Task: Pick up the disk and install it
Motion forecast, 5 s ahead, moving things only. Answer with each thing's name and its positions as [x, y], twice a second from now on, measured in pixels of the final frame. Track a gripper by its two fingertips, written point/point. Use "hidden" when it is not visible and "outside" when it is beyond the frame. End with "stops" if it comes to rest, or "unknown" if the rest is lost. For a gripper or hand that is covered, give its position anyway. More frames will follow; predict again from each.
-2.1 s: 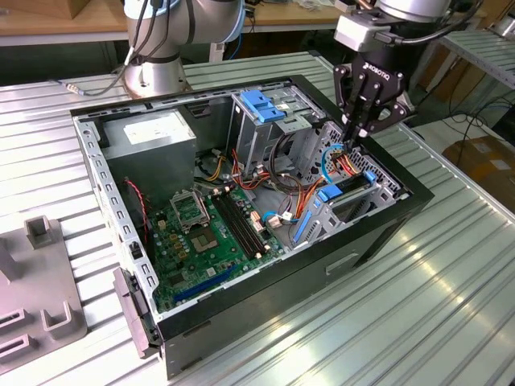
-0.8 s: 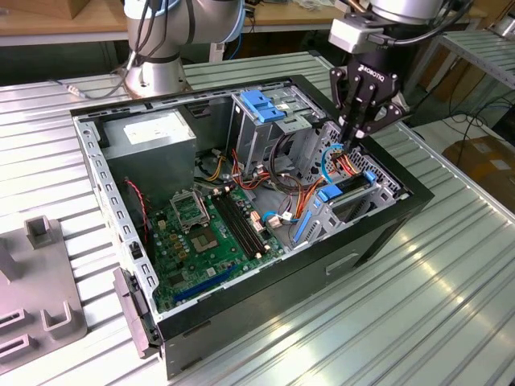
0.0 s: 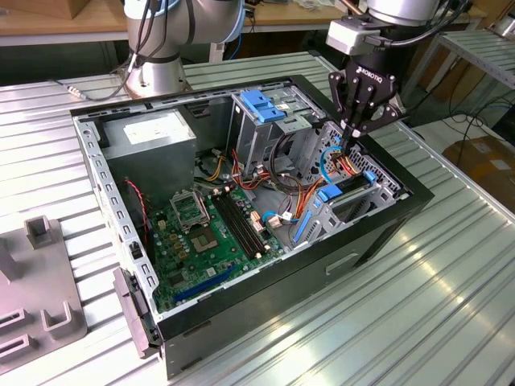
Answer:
gripper: [349, 144]/[349, 144] [349, 144]/[349, 144] [348, 143]/[350, 145] [346, 143]/[351, 148] [348, 147]/[351, 149] [347, 148]/[350, 150] [348, 153]/[351, 155] [349, 154]/[352, 156] stops

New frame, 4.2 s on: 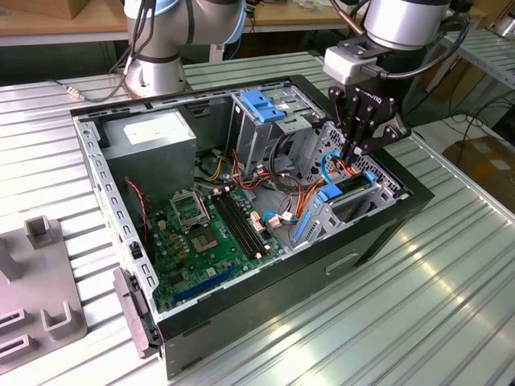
gripper: [349, 156]/[352, 159] [349, 158]/[352, 161] [348, 158]/[351, 160] [350, 161]/[352, 163] [350, 163]/[353, 165] [351, 164]/[353, 167] [350, 165]/[353, 168] [350, 166]/[353, 169] [351, 168]/[353, 171] stops

